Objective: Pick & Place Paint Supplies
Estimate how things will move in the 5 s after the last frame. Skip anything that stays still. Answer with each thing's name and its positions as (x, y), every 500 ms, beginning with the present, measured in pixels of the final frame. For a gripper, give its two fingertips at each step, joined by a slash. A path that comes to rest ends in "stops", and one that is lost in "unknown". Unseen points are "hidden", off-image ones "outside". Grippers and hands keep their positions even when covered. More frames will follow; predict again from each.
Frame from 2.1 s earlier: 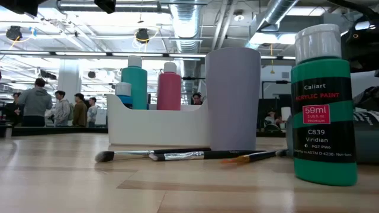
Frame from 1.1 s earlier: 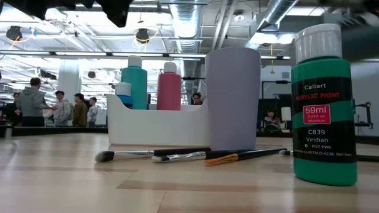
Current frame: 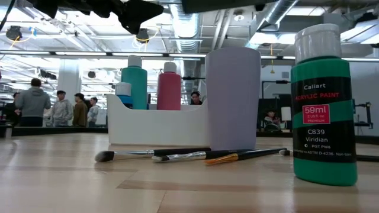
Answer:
dark gray paint bottle: (237, 1) (198, 5) (203, 12) (199, 14) (189, 12) (176, 9) (153, 0) hidden hidden hidden hidden
robot's left gripper: (161, 8)/outside (159, 9)/outside (178, 16)/outside (183, 18)/(172, 1) (183, 19)/(175, 5) (180, 11)/(174, 0) outside outside outside outside outside
robot's right gripper: outside/(259, 10) (221, 5)/(220, 24) (223, 13)/(221, 30) (219, 12)/(218, 29) (209, 12)/(209, 29) (204, 4)/(205, 23) outside outside outside outside outside

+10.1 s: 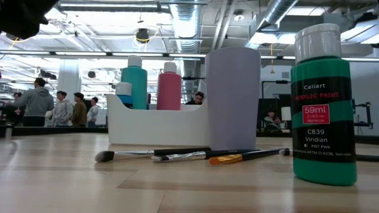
dark gray paint bottle: hidden hidden hidden hidden (206, 29) (203, 54) (201, 70) (203, 82) (206, 92) (208, 97) (210, 99)
white organizer bin: (162, 122) (162, 122) (162, 122) (162, 122) (162, 122) (162, 122) (162, 122) (165, 123) (170, 123) (173, 123) (176, 123)
teal paint bottle: (134, 99) (134, 99) (134, 99) (134, 99) (134, 99) (134, 99) (134, 99) (137, 99) (142, 99) (146, 99) (148, 99)
pink paint bottle: (169, 101) (169, 101) (169, 101) (169, 101) (169, 101) (169, 101) (169, 101) (171, 101) (176, 102) (179, 102) (181, 102)
small blue paint bottle: (123, 112) (123, 112) (123, 112) (123, 112) (123, 112) (123, 112) (123, 112) (126, 112) (131, 112) (135, 112) (138, 112)
robot's right gripper: outside outside outside outside/(178, 4) (202, 16)/(209, 23) (192, 35)/(199, 42) (190, 61)/(198, 65) (190, 68)/(197, 73) (197, 83)/(205, 87) (198, 84)/(206, 88) (199, 87)/(209, 91)

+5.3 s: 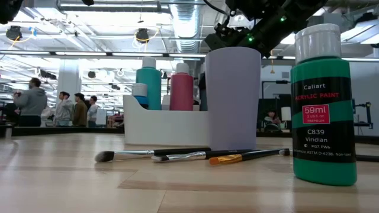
robot's left gripper: outside outside outside outside outside outside outside outside (93, 2)/outside (129, 83)/(118, 76) (134, 123)/(126, 126)
robot's right gripper: (199, 87)/(209, 91) (198, 86)/(210, 91) (197, 83)/(208, 89) (194, 70)/(206, 76) (197, 43)/(208, 47) outside outside outside outside outside outside

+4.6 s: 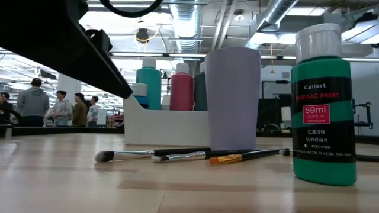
round gray-bristled paintbrush: (154, 154) (154, 154) (154, 154) (164, 154) (153, 152) (124, 92) (133, 49) (139, 37) (130, 21) (120, 5) hidden
flat gray-bristled paintbrush: (207, 155) (207, 155) (207, 155) (250, 169) (246, 175) stops
orange-bristled paintbrush: (248, 156) (248, 156) (248, 156) (280, 161) (288, 164) stops
robot's left gripper: (130, 91)/(120, 86) (131, 131)/(123, 137) (125, 149)/(119, 159) (123, 160)/(122, 161) (114, 159)/(114, 159) (74, 82)/(74, 82) (85, 51)/(84, 51) (87, 45)/(87, 45) (84, 44)/(83, 43) outside outside
robot's right gripper: outside outside outside outside outside outside (176, 13)/(180, 50) (188, 33)/(188, 58) (191, 44)/(191, 46) (179, 15)/(179, 17) outside

